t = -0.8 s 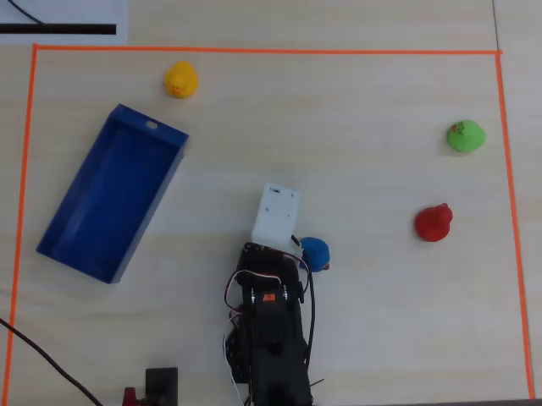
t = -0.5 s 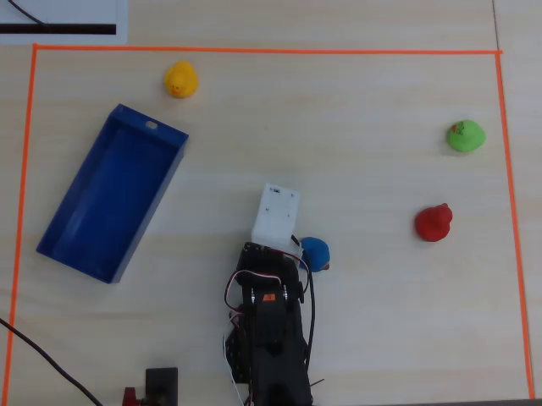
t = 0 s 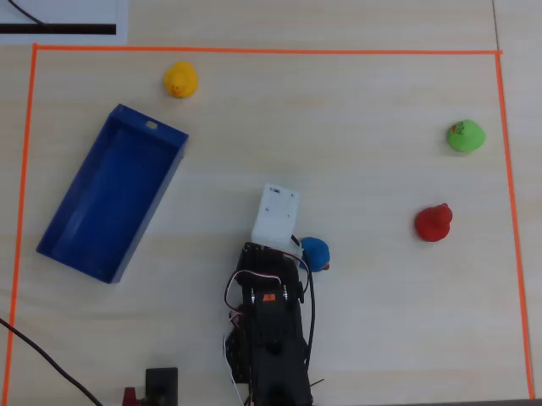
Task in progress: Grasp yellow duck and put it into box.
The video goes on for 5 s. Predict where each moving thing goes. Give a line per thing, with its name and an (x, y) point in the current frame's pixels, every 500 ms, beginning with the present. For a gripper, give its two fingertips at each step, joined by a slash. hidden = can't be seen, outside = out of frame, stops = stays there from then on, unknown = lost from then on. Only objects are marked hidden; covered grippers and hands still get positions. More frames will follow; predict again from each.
gripper: (263, 250)/(260, 249) (263, 250)/(260, 249) (263, 250)/(260, 249) (263, 250)/(260, 249) (263, 250)/(260, 249) (264, 250)/(263, 250) (275, 181)/(232, 160) (237, 100)/(194, 76) (189, 97)/(147, 78) (195, 91)/(154, 75) (201, 86)/(176, 75)

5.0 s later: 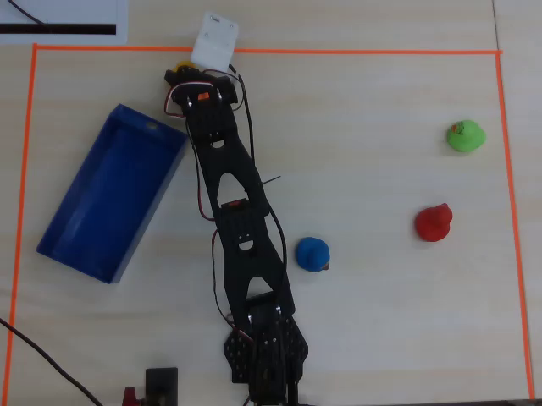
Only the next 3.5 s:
yellow rubber duck: (183, 79) (182, 118) (180, 149) hidden hidden (109, 211) stops
gripper: (201, 86)/(176, 75) (213, 77)/(206, 73) (172, 187)/(164, 183) (102, 207)/(94, 205) (112, 202)/(78, 197) (185, 177)/(169, 172) (270, 225)/(270, 225) (269, 250)/(269, 250)

